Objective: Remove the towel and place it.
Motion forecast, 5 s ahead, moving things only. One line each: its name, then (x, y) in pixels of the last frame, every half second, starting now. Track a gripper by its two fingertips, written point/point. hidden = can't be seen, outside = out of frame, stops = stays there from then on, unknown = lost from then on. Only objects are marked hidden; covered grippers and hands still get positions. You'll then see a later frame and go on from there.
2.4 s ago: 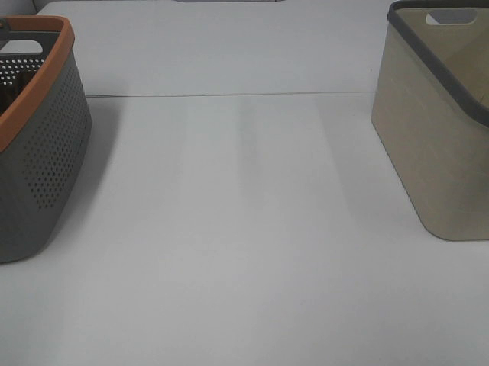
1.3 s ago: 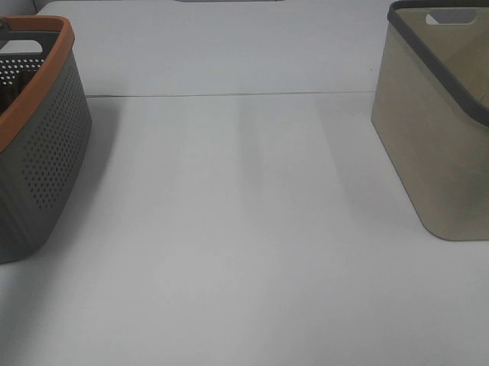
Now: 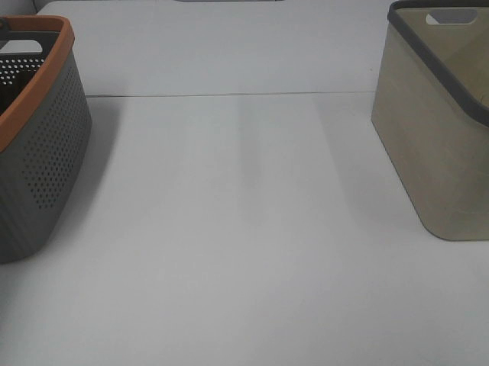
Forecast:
brown towel: hidden hidden hidden hidden hidden hidden hidden (30, 56) (118, 51) (207, 45) (270, 47)

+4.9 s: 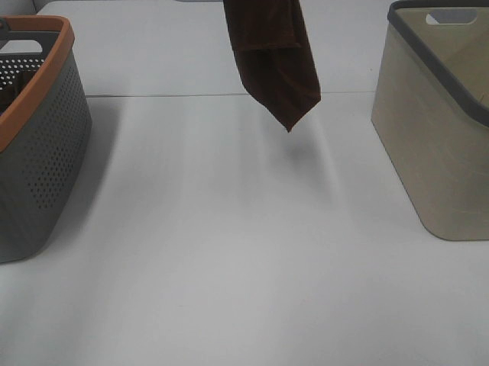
brown towel: (270, 44) (268, 55) (270, 63) (250, 72) (271, 73) (252, 72) (255, 69) (259, 67) stops
right gripper: outside outside (430, 67)/(481, 56) (354, 53)/(399, 41) (281, 95)/(321, 76) (265, 120)/(303, 101) (256, 123)/(295, 103) (249, 123)/(289, 103) (252, 113)/(293, 96) (254, 100)/(294, 83) (235, 103)/(282, 76)

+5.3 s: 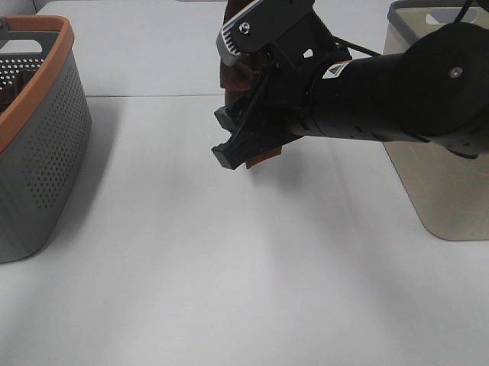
brown towel: (259, 72) (269, 73) (263, 72) (267, 68) (261, 71) (267, 70) (260, 70) (263, 69) (260, 69) (261, 69) (264, 71)
right gripper: (216, 114)/(269, 76) (215, 136)/(269, 97) (228, 133)/(279, 104) (246, 93)/(297, 71) (249, 71)/(300, 50) (235, 80)/(287, 55) (231, 85)/(283, 61) (223, 64)/(273, 42) (233, 63)/(271, 46) (237, 71)/(260, 60) (247, 69)/(260, 62)

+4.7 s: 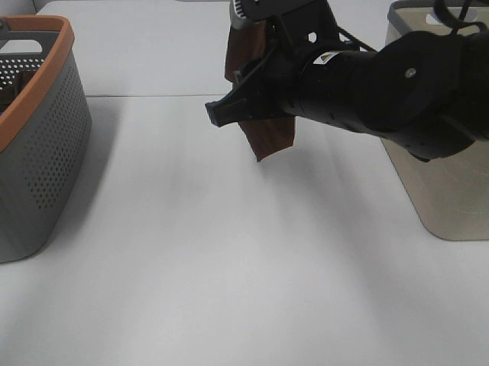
brown towel: (262, 69) (265, 72) (247, 76) (204, 93) (204, 104) (235, 90) (262, 60) (268, 43) (255, 57) (250, 94) (251, 119)
left gripper: outside outside outside outside outside outside outside outside (155, 24)/(160, 20) (148, 56)/(153, 52) (144, 101)/(150, 98)
right gripper: (238, 73)/(256, 65) (251, 66)/(262, 61) (253, 66)/(259, 63) (240, 116)/(246, 113) (272, 130)/(277, 127) (318, 91)/(322, 88) outside outside (339, 36)/(345, 36) (331, 78)/(337, 78) (332, 121)/(337, 121)

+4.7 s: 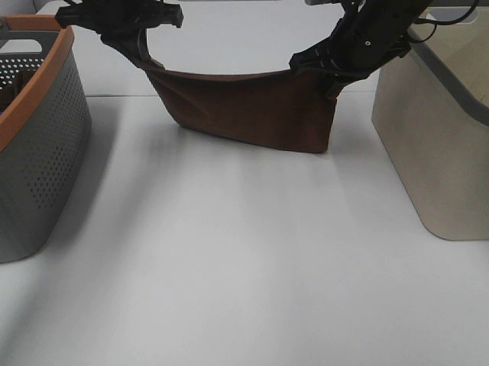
brown towel: (250, 107) (251, 125) (253, 143) (254, 161) (257, 179) (258, 187) stops
left gripper: (144, 70)/(150, 66) (144, 117)/(151, 113) (144, 163)/(151, 161) (142, 201)/(157, 200) (131, 202)/(181, 208) outside outside outside outside outside outside
right gripper: (328, 97)/(333, 97) (334, 134)/(339, 133) (339, 170)/(345, 170) (342, 202)/(353, 201) (335, 213)/(367, 209) outside outside outside outside outside outside

